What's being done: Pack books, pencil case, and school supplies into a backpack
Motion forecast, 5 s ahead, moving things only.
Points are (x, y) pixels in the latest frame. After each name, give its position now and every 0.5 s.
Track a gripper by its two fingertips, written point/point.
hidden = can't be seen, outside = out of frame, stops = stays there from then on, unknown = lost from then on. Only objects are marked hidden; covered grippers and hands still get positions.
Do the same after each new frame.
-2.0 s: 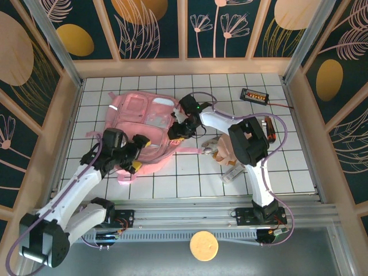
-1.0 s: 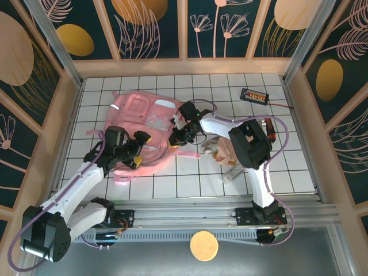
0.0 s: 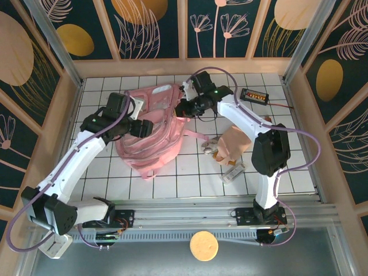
pink backpack: (152, 129) (154, 127) (155, 125) (155, 125) (156, 125) stops
robot's left gripper: (134, 121)/(150, 125) (148, 123)/(159, 130) (159, 124)/(159, 124) (160, 118)/(161, 119) (162, 117)/(162, 117) stops
robot's right gripper: (175, 114)/(175, 114) (174, 111)/(174, 111) (176, 109)/(176, 109) (180, 114)/(180, 114) (174, 127)/(174, 127) (164, 134)/(164, 134) (184, 115)/(194, 114) (180, 127)/(187, 119) (179, 124)/(183, 112) (180, 119)/(180, 116) (179, 119)/(179, 117)

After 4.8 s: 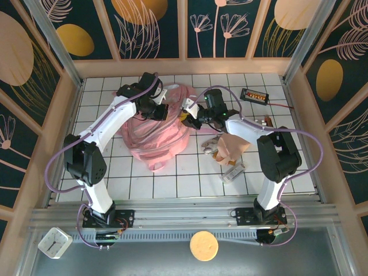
pink backpack: (158, 124) (158, 124) (158, 125) (159, 125) (162, 124) (161, 125) (161, 123) (162, 120) (163, 118) stops
robot's left gripper: (164, 116)/(164, 116) (164, 117)/(164, 117) (164, 118)/(165, 118) (160, 117)/(168, 116) (137, 134)/(145, 131) (154, 137)/(154, 137) (158, 135)/(159, 135) (134, 118)/(143, 112) (135, 127)/(143, 120) (141, 124)/(147, 117) (148, 122)/(149, 120)
robot's right gripper: (179, 119)/(180, 116) (178, 120)/(178, 120) (174, 128)/(174, 128) (174, 134)/(174, 134) (189, 130)/(189, 130) (184, 138)/(184, 138) (166, 151)/(166, 151) (168, 137)/(168, 137) (171, 123)/(171, 123) stops

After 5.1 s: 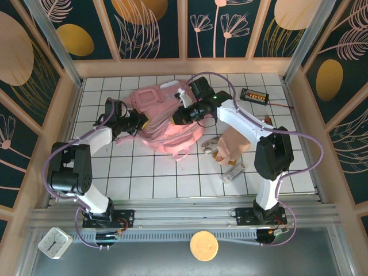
pink backpack: (166, 117) (169, 121) (170, 123) (171, 123) (172, 123) (173, 123) (171, 121) stops
robot's left gripper: (149, 120)/(149, 120) (150, 112)/(150, 111) (151, 110)/(151, 109) (153, 113)/(154, 113) (154, 113)/(154, 112) (152, 117)/(154, 113) (150, 129)/(155, 126) (150, 134)/(156, 133) (152, 131)/(158, 131) (155, 132)/(157, 132) (153, 135)/(153, 135)
robot's right gripper: (171, 122)/(172, 122) (171, 131)/(171, 131) (154, 135)/(154, 135) (172, 135)/(184, 138) (185, 124)/(195, 130) (184, 110)/(185, 111) (170, 99)/(171, 100) (168, 100)/(169, 101) (167, 99)/(168, 99) (164, 98)/(165, 99) (167, 102)/(167, 102)

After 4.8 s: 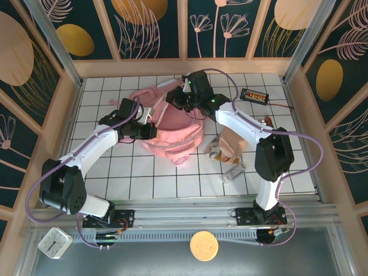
pink backpack: (170, 120) (170, 122) (170, 124) (169, 123) (167, 123) (171, 126) stops
robot's left gripper: (156, 133)/(156, 133) (145, 136)/(146, 136) (137, 133)/(138, 133) (133, 119)/(133, 119) (128, 114)/(130, 114) (112, 108)/(125, 108) (154, 108)/(168, 118) (151, 102)/(160, 107) (154, 101)/(155, 102) (152, 106)/(153, 107) (152, 111)/(153, 112)
robot's right gripper: (164, 99)/(165, 99) (175, 107)/(176, 107) (175, 110)/(176, 110) (173, 106)/(174, 107) (172, 104)/(173, 104) (175, 98)/(176, 98) (173, 97)/(174, 97) (171, 95)/(172, 96) (172, 92)/(181, 98) (215, 94)/(230, 102) (235, 136)/(247, 150)

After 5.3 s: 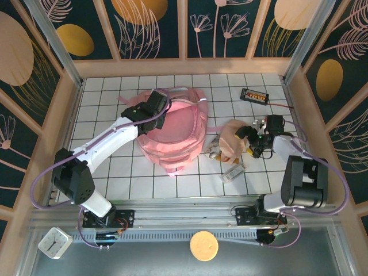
peach fabric pouch: (234, 141) (234, 140) (236, 129) (213, 122) (190, 128) (177, 121) (172, 118) stops
grey patterned cloth bundle: (214, 147) (214, 147) (214, 147) (216, 146) (216, 145) (222, 143) stops
robot's left gripper: (152, 113)/(153, 113) (153, 113)/(154, 113) (153, 113)/(154, 113) (157, 113)/(158, 113) (161, 113)/(162, 114) (167, 114)/(168, 114) (168, 115)/(169, 115) (163, 113)/(164, 113) stops
robot's right gripper: (236, 135)/(246, 147) (237, 137)/(240, 141) (241, 126)/(242, 127) (220, 118)/(221, 119) (195, 125)/(195, 125) (182, 113)/(182, 113) (173, 106)/(177, 111) (170, 104)/(180, 112) (178, 106)/(192, 113) (214, 128)/(231, 136) (216, 135)/(231, 142)

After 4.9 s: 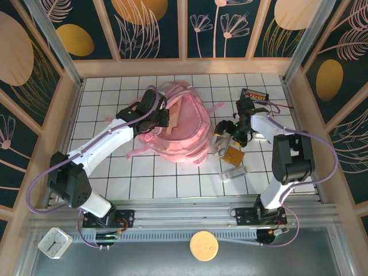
grey patterned cloth bundle: (222, 142) (222, 142) (222, 141) (220, 133) (194, 119) (176, 115) (173, 113) (175, 112) (175, 113) (175, 113) hidden
robot's left gripper: (164, 115)/(165, 115) (164, 115)/(165, 115) (165, 115)/(166, 115) (165, 115)/(166, 115) (168, 114)/(169, 114) (169, 113)/(170, 113) (166, 114)/(167, 114) (165, 115)/(166, 115) (164, 117)/(165, 117) (165, 119)/(166, 119) (166, 120)/(171, 120)
robot's right gripper: (216, 135)/(232, 142) (217, 137)/(229, 142) (220, 135)/(226, 138) (226, 119)/(231, 123) (192, 109)/(196, 113) (175, 105)/(178, 110) (169, 103)/(178, 113) (185, 100)/(195, 111) (215, 113)/(232, 122) (223, 143)/(239, 154) (221, 144)/(235, 156)

